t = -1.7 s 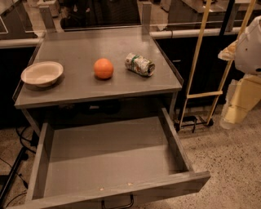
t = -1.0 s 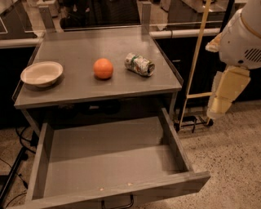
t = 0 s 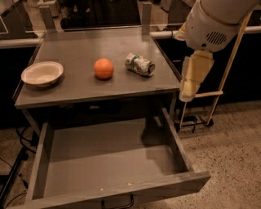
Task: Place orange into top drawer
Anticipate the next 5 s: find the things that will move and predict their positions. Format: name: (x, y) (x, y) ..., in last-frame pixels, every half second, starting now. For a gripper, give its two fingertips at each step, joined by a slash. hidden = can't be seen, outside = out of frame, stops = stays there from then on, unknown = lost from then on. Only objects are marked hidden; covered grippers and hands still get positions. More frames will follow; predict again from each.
robot gripper: (186, 100)/(177, 38) (173, 94)/(166, 35) (159, 87)/(154, 36) (149, 83)/(144, 38) (148, 83)/(143, 39) (136, 76)/(133, 37) (129, 73)/(127, 37) (123, 72)/(122, 38) (118, 69)/(118, 38) (113, 68)/(113, 39) (107, 70)/(107, 41)

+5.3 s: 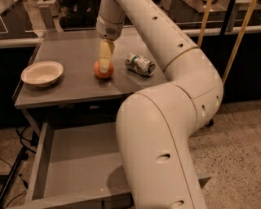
orange: (104, 69) (104, 69) (104, 69) (104, 69) (104, 69) (104, 68) (104, 67) (104, 67) (104, 65) (107, 60) (109, 59)
robot gripper: (104, 71)/(104, 43) (105, 74)/(105, 47) (104, 76)/(105, 48) (103, 78)/(104, 50) (101, 81)/(104, 53) (100, 81)/(103, 57) (100, 78)/(102, 63) (100, 77)/(102, 64) (100, 75)/(103, 62) (102, 71)/(104, 58) (104, 71)/(106, 57)

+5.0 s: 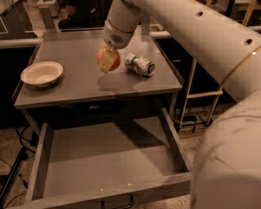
orange: (109, 59) (107, 71) (108, 76) (111, 95) (111, 102) (114, 113) (121, 133) (124, 150) (123, 152) stops
robot gripper: (104, 71)/(106, 57) (101, 84)/(104, 68) (102, 89)/(105, 73) (103, 109)/(106, 92) (103, 118)/(106, 100) (107, 128)/(110, 110) (113, 148)/(116, 131) (116, 163)/(119, 147) (115, 165)/(118, 149) stops

